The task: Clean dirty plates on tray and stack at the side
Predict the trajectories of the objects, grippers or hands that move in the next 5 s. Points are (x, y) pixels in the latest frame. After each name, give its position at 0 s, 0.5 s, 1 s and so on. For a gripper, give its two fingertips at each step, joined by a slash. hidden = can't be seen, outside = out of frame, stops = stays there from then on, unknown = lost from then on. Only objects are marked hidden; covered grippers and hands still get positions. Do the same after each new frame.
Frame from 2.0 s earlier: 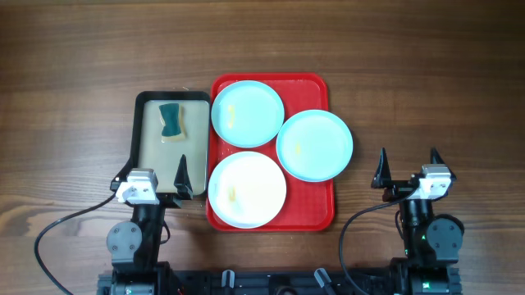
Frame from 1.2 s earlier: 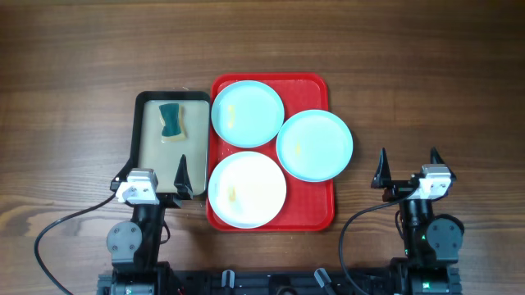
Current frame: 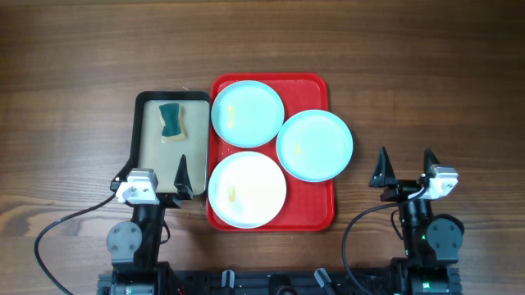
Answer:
robot's left gripper: (137, 155)/(181, 157) (130, 154)/(174, 152) (118, 102)/(165, 87) (140, 114)/(176, 101) (142, 110)/(170, 100) (153, 116)/(176, 110) (162, 123)/(181, 120) (166, 121)/(179, 119) stops
robot's right gripper: (384, 148)/(426, 150) (399, 122)/(447, 118) (364, 104)/(391, 110) (350, 139)/(366, 142) (352, 141)/(355, 141) (352, 141)/(352, 141) (346, 146)/(346, 146) (344, 145)/(345, 145) (341, 144)/(347, 144) (342, 143)/(346, 143) (345, 142)/(346, 142)

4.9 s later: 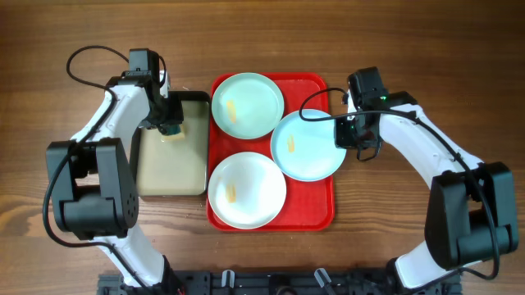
green and yellow sponge: (172, 121) (166, 112) (158, 95) (161, 101) (185, 105) (215, 108) (244, 110) (282, 130) (288, 138) (307, 146) (287, 139)
robot's left gripper: (165, 120)/(178, 118) (171, 123)/(171, 123) (154, 90)/(154, 90) (155, 97)/(155, 97) (149, 99)/(149, 99) (174, 99)/(174, 99) (230, 104)/(230, 104) (295, 133)/(295, 133) (288, 137)/(288, 137) (312, 149)/(312, 149) (279, 135)/(279, 135)

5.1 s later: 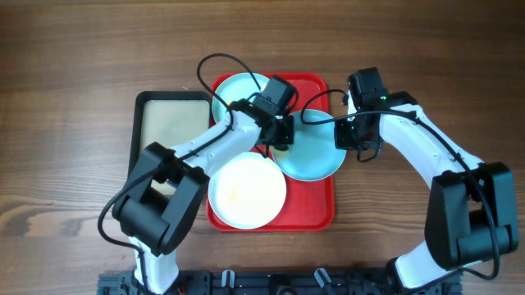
green and yellow sponge: (281, 137) (285, 130) (222, 113) (167, 124) stops
light blue plate: (308, 145) (308, 145) (308, 145) (315, 136) (330, 115) (317, 89) (314, 72) (350, 75) (368, 94) (366, 103) (364, 102)
robot's left gripper: (285, 137)/(285, 137) (327, 148)/(327, 148) (187, 109)/(187, 108) (166, 127)/(166, 127) (166, 126)/(166, 126) stops
robot's right gripper: (345, 143)/(346, 143) (345, 143)/(346, 143) (336, 142)/(353, 143) (343, 142)/(344, 142) (367, 110)/(367, 110) (346, 87)/(346, 87) (345, 80)/(346, 80) (361, 82)/(361, 81) (411, 108)/(411, 108) (367, 72)/(382, 75) (265, 92)/(280, 83)

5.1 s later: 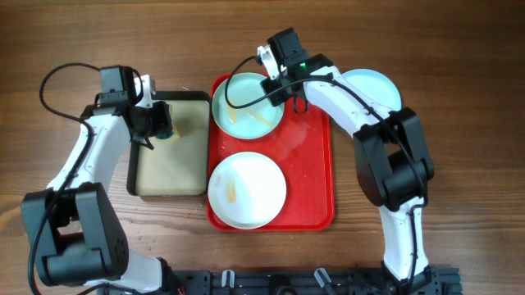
green and yellow sponge: (167, 122) (167, 122) (167, 122) (167, 121) (167, 120) (167, 118) (167, 117) (167, 116) (167, 115) stops
pale green plate: (248, 106) (252, 107) (264, 112) (274, 115) (277, 116) (276, 116) (275, 116) (274, 116) stops
robot's right gripper: (268, 92)/(280, 85) (282, 93)/(282, 93) (293, 91)/(311, 88) (293, 102)/(293, 102) (314, 109)/(314, 109) (308, 110)/(317, 111) (310, 114)/(313, 114) (312, 116)/(312, 116) (302, 114)/(314, 112) (309, 112)/(316, 112) (307, 119)/(309, 119)

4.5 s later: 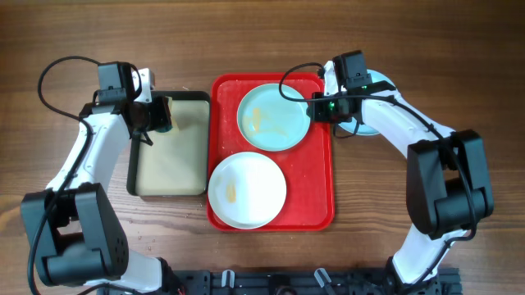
green and yellow sponge: (167, 115) (165, 112) (163, 93) (196, 90) (232, 95) (246, 99) (251, 111) (261, 115) (267, 118) (272, 120) (276, 122)
robot's left gripper: (164, 115)/(164, 115) (164, 115)/(164, 115) (154, 97)/(154, 97) (199, 88)/(199, 88) (235, 97)/(235, 97) (247, 93)/(247, 93) (251, 110)/(251, 110) (269, 117)/(269, 117) (245, 85)/(245, 85) (245, 105)/(245, 105) (277, 128)/(277, 128)
robot's right gripper: (308, 112)/(315, 113) (307, 119)/(309, 119) (308, 119)/(308, 119) (306, 121)/(309, 122) (309, 116)/(309, 116) (306, 117)/(306, 117) (306, 117)/(306, 117) (303, 118)/(303, 118) stops

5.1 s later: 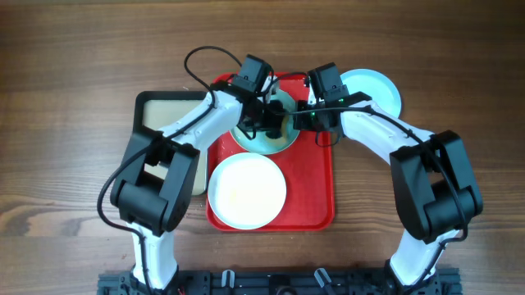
green and yellow sponge: (277, 123) (215, 109) (153, 95) (135, 84) (130, 90) (130, 90) (131, 90) (133, 91) (147, 96) (165, 102) (168, 103)
pale green plate: (264, 120) (264, 119) (264, 118) (226, 80) (171, 68) (175, 65) (234, 88) (354, 88) (373, 93) (366, 99) (365, 100)
white plate: (247, 189) (247, 189) (247, 189) (247, 189) (247, 189) (247, 189) (247, 189) (247, 189) (247, 189) (247, 189) (254, 170)
robot's left gripper: (280, 124)/(280, 124) (160, 104)/(160, 104) (151, 97)/(151, 97) (132, 83)/(132, 83) (128, 89)/(128, 89) (128, 89)/(128, 89) (128, 89)/(128, 89) (130, 90)/(130, 90) (130, 89)/(130, 89) (167, 99)/(167, 99) (169, 103)/(169, 103)
robot's right gripper: (299, 120)/(300, 120) (297, 119)/(302, 120) (300, 117)/(300, 117) (261, 72)/(261, 72) (196, 33)/(196, 33) (193, 33)/(193, 33) (230, 72)/(231, 72) (407, 85)/(407, 85) (386, 102)/(405, 110) (303, 133)/(320, 132) (280, 172)/(280, 172)

